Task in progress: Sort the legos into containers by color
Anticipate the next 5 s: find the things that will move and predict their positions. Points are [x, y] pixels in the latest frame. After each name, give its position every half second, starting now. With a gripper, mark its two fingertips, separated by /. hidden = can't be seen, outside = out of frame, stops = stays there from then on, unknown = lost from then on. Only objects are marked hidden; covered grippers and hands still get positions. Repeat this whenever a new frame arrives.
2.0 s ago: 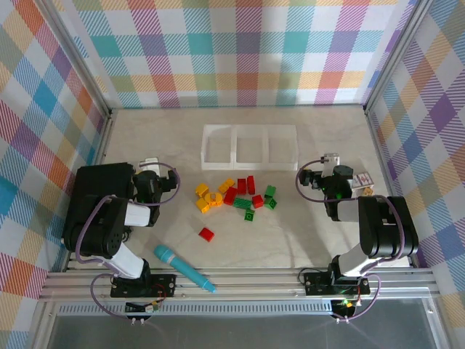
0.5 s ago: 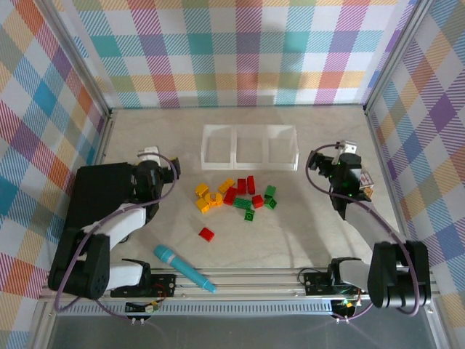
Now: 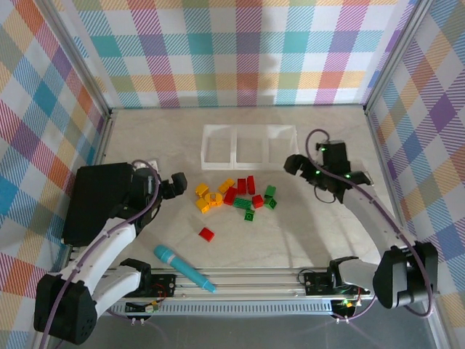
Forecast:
green square lego brick: [270, 192] [270, 192] [270, 192] [271, 193] [272, 193] [273, 183] hidden [278, 140] [276, 145] [274, 148] [273, 150]
robot's left gripper: [156, 183]/[180, 176] [169, 198]/[191, 194] [177, 195]/[197, 194] [183, 195]/[203, 194] [183, 198]/[205, 199] [180, 203]/[203, 204] stops
robot's right gripper: [288, 165]/[309, 175] [272, 182]/[292, 190] [266, 183]/[283, 189] [265, 189]/[279, 193] [268, 189]/[277, 191] [270, 183]/[277, 185] [275, 134]/[282, 134] [279, 134]/[286, 134] [273, 141]/[279, 141] [271, 140]/[281, 140] [276, 141]/[289, 142]

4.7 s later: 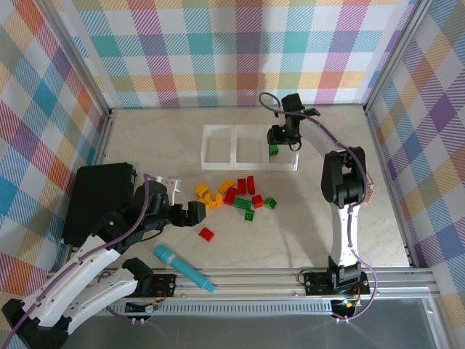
green square lego brick: [270, 204] [270, 204] [270, 204] [270, 204] [270, 204] hidden hidden hidden hidden hidden [286, 152]
robot's right gripper: [272, 141]/[282, 141] [278, 159]/[292, 159] [272, 207]/[284, 194] [270, 208]/[279, 191] [268, 216]/[275, 199] [267, 212]/[272, 199] [267, 209]/[270, 203] [267, 178]/[270, 172] [271, 144]/[277, 140] [282, 145]/[288, 142] [280, 147]/[291, 143]

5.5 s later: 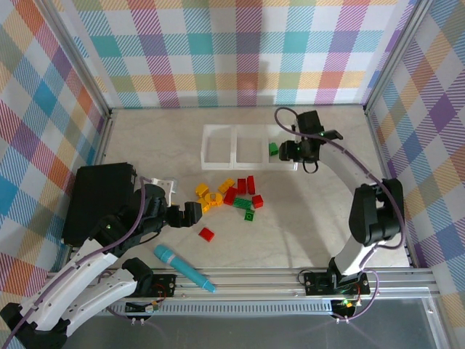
red square lego brick: [257, 201] [257, 201] [257, 201] [258, 201] [261, 200] hidden hidden hidden [243, 159] stops
robot's right gripper: [283, 155]/[297, 156] [259, 192]/[275, 193] [249, 202]/[266, 200] [254, 203]/[268, 200] [257, 199]/[266, 197] [251, 169]/[258, 167] [248, 144]/[255, 143] [245, 150]/[254, 148] [244, 150]/[256, 148] [248, 164]/[260, 163] [246, 178]/[257, 178]

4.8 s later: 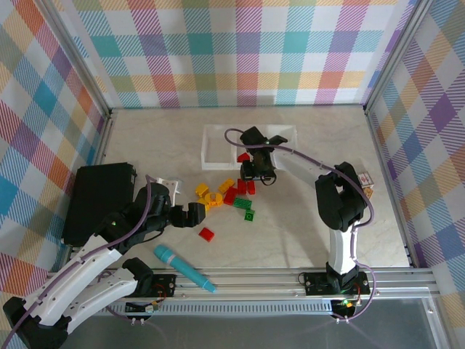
narrow red lego brick: [251, 185] [251, 185] [255, 185] [254, 185] [248, 156] [252, 154] [256, 151] stops
robot's right gripper: [247, 178]/[258, 177] [248, 181]/[258, 181] [248, 184]/[257, 184] [252, 184]/[257, 183] [245, 155]/[251, 155] [248, 141]/[253, 141] [245, 144]/[256, 142] [249, 151]/[262, 151] [249, 199]/[267, 200] [239, 212]/[259, 214] [240, 211]/[255, 213]

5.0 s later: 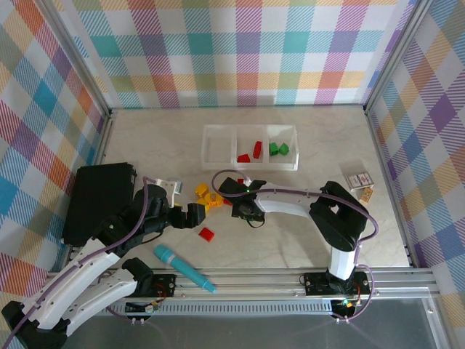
robot's right gripper: [240, 211]/[255, 213] [245, 213]/[254, 214] [249, 208]/[257, 208] [267, 163]/[276, 163] [272, 144]/[279, 144] [273, 147]/[285, 147] [272, 150]/[285, 150] [260, 168]/[273, 166] [249, 207]/[255, 194] [243, 211]/[246, 196] [245, 212]/[247, 196]

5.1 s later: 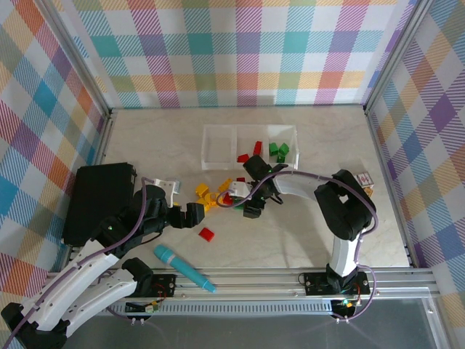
long green lego brick: [243, 204] [242, 205] [248, 188] [257, 165] [270, 153] [286, 148] [286, 153] stops
robot's left gripper: [179, 205]/[202, 208] [178, 205]/[202, 208] [177, 204]/[200, 207] [175, 203]/[198, 206] [176, 204]/[199, 207] [177, 205]/[201, 208] [177, 206]/[201, 208] [180, 212]/[204, 212] [203, 200]/[229, 202] [234, 186]/[257, 187] [236, 180]/[255, 179]
robot's right gripper: [246, 214]/[247, 198] [244, 213]/[245, 201] [246, 209]/[246, 203] [252, 183]/[254, 177] [271, 146]/[276, 142] [281, 146]/[287, 144] [278, 147]/[289, 143] [278, 142]/[294, 142] [286, 160]/[311, 164] [295, 171]/[320, 175] [297, 175]/[322, 178]

